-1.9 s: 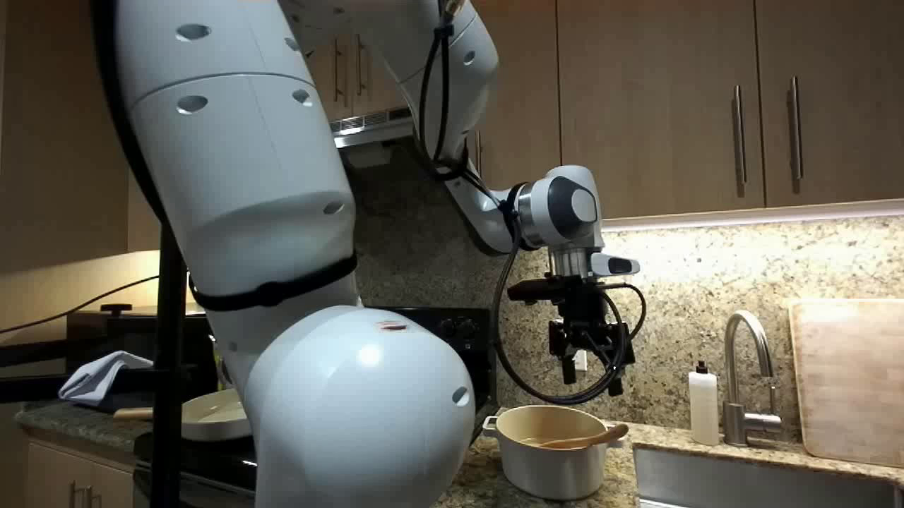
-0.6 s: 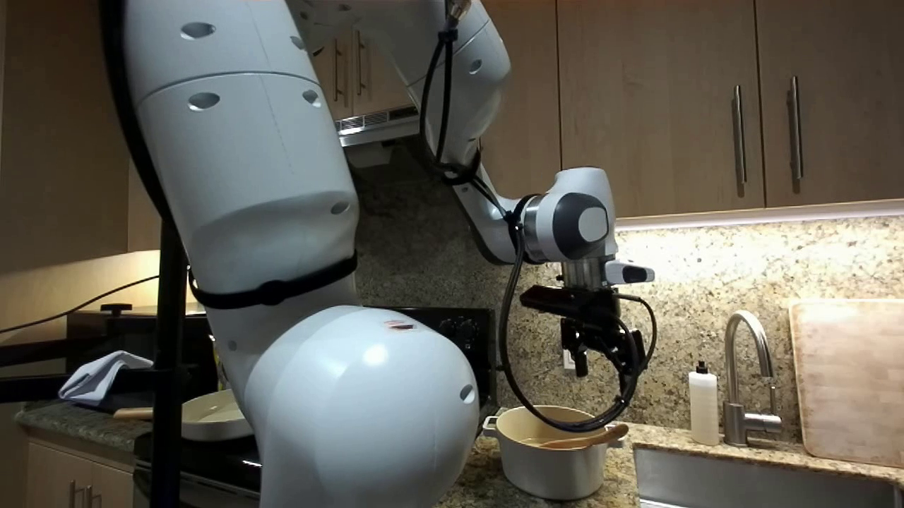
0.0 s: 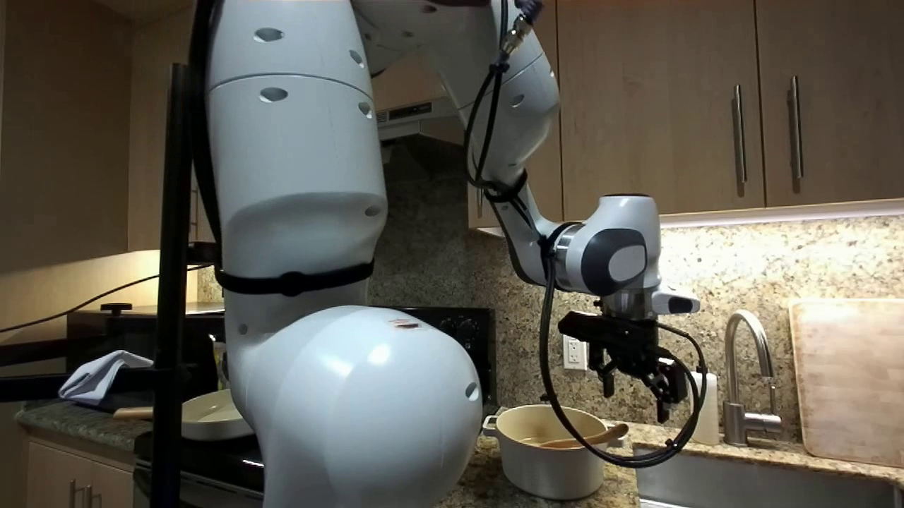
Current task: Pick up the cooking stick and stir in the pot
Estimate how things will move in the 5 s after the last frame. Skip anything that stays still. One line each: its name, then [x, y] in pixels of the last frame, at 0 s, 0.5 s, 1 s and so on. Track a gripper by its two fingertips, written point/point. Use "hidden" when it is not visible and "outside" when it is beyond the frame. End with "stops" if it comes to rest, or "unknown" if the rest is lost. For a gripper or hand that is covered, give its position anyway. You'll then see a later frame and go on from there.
gripper: [660, 421]/[611, 398] [654, 421]/[608, 394] [649, 460]/[604, 424] [643, 475]/[602, 434] [646, 467]/[607, 426] [632, 457]/[612, 435] [616, 444]/[616, 443] [617, 438]/[611, 432] [628, 433]/[602, 410] [640, 428]/[601, 396] [651, 441]/[612, 408]

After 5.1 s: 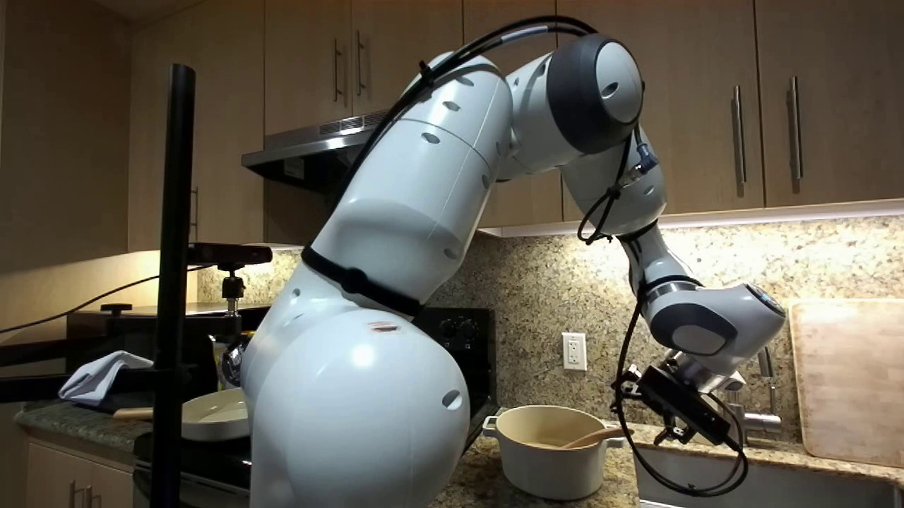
wooden cooking spoon: [583, 442] [583, 442] [583, 442] [583, 441] [581, 438] [579, 435] [574, 432] [566, 428] [559, 430] [558, 447] [558, 447]
gripper: [653, 442]/[613, 409] [654, 446]/[615, 415] [648, 449]/[609, 420] [646, 456]/[606, 427] [633, 442]/[610, 426] [625, 433]/[609, 423] [611, 419]/[598, 410] [598, 412]/[586, 404] [590, 411]/[577, 402] [584, 402]/[571, 393] [581, 405]/[568, 395]

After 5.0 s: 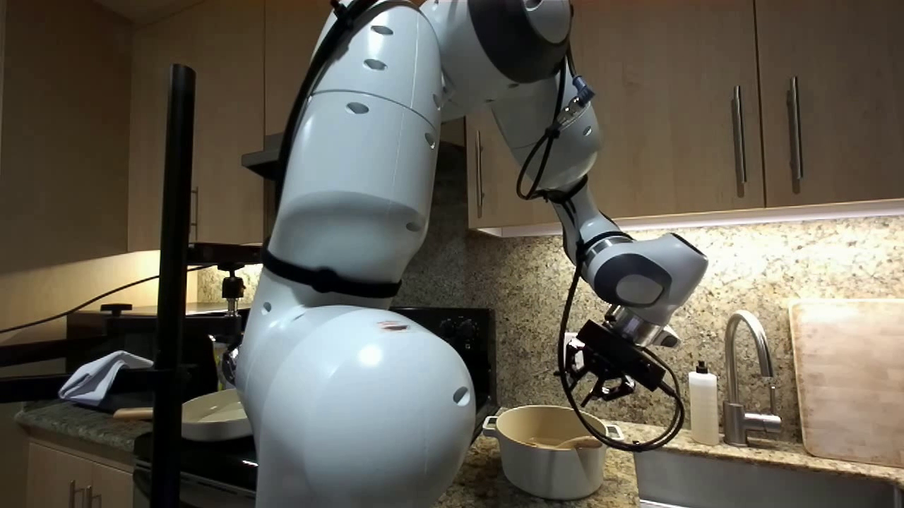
wooden cooking spoon: [558, 447] [558, 447] [558, 447] [558, 447] [558, 447] [558, 447] [560, 447] [564, 445] [564, 441] [563, 436] [565, 430]
gripper: [581, 405]/[568, 395] [601, 439]/[571, 408] [607, 462]/[573, 419] [605, 461]/[573, 418] [598, 457]/[569, 415] [593, 469]/[566, 427] [586, 462]/[572, 440] [584, 450]/[577, 439] [587, 442]/[579, 432] [584, 426]/[576, 417] [581, 409]/[572, 401]

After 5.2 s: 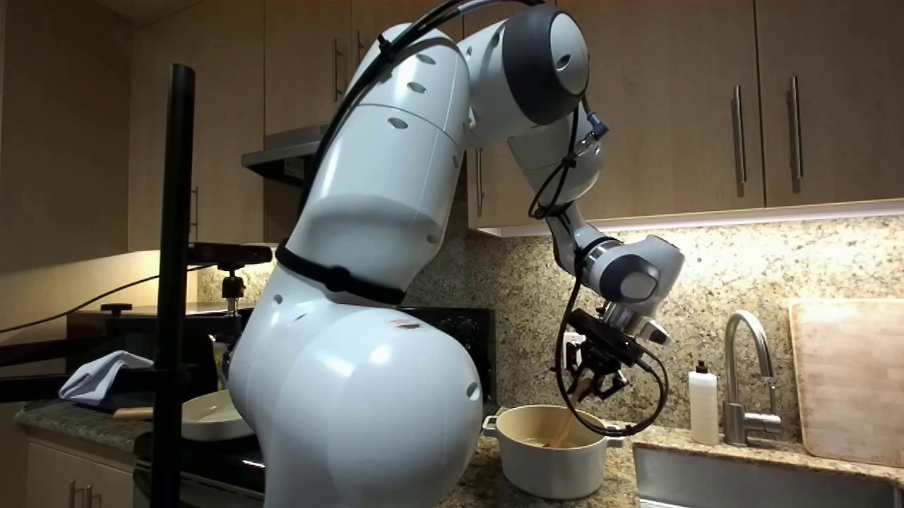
wooden cooking spoon: [566, 428] [574, 422] [582, 428] [572, 442] [562, 444] [555, 431] [550, 426] [550, 426] [566, 434] [565, 430] [548, 427]
gripper: [579, 404]/[571, 396] [586, 399]/[577, 392] [594, 401]/[586, 394] [572, 426]/[563, 419] [563, 433]/[553, 427] [548, 415]/[538, 410] [542, 407]/[531, 403] [547, 410]/[537, 406] [570, 421]/[558, 417] [563, 417]/[551, 413] [541, 414]/[529, 410]

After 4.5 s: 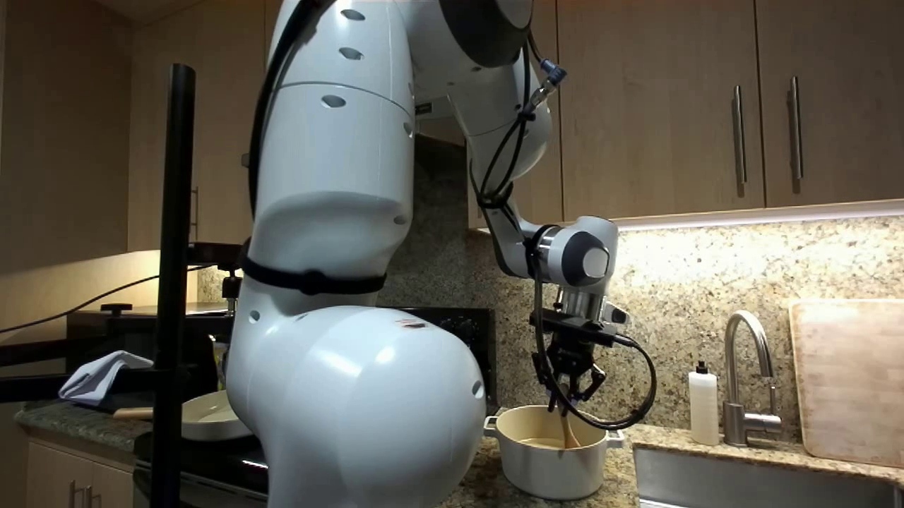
wooden cooking spoon: [566, 430] [549, 427] [554, 424] [566, 422] [546, 426] [525, 430] [537, 428] [552, 427] [554, 430] [541, 428] [535, 423]
gripper: [565, 417]/[553, 413] [540, 414]/[529, 410] [550, 403]/[539, 400] [568, 405]/[557, 401] [539, 428]/[528, 424] [524, 425]/[513, 422] [527, 415]/[516, 413] [551, 415]/[540, 412] [546, 419]/[535, 416] [532, 415]/[520, 413] [528, 402]/[517, 401]

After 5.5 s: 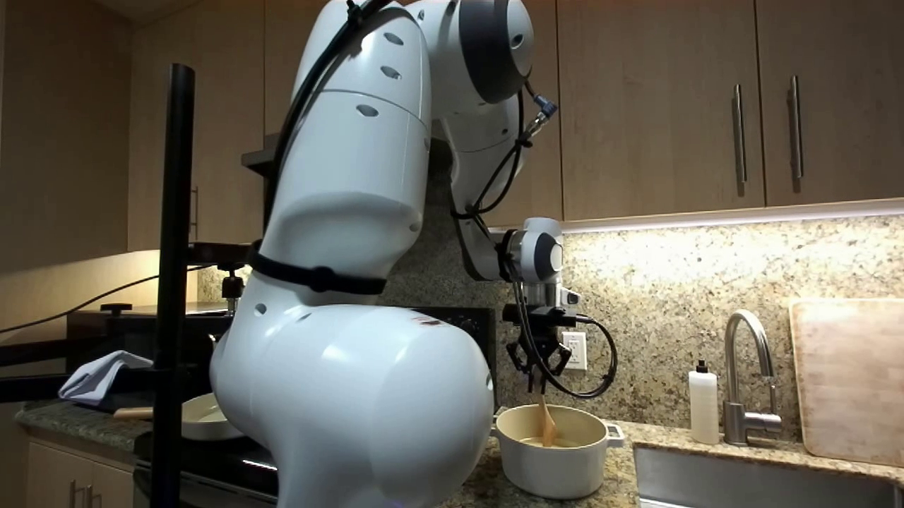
wooden cooking spoon: [548, 419] [563, 419] [559, 422] [550, 426] [540, 423] [542, 420] [546, 418] [564, 419] [569, 424] [556, 429] [544, 429]
gripper: [543, 395]/[532, 393] [561, 398]/[550, 396] [563, 420]/[551, 419] [544, 418]/[533, 418] [527, 402]/[516, 404] [537, 394]/[526, 395] [540, 396]/[529, 396] [559, 398]/[548, 398] [562, 406]/[551, 406] [543, 411]/[532, 414] [525, 401]/[515, 405]

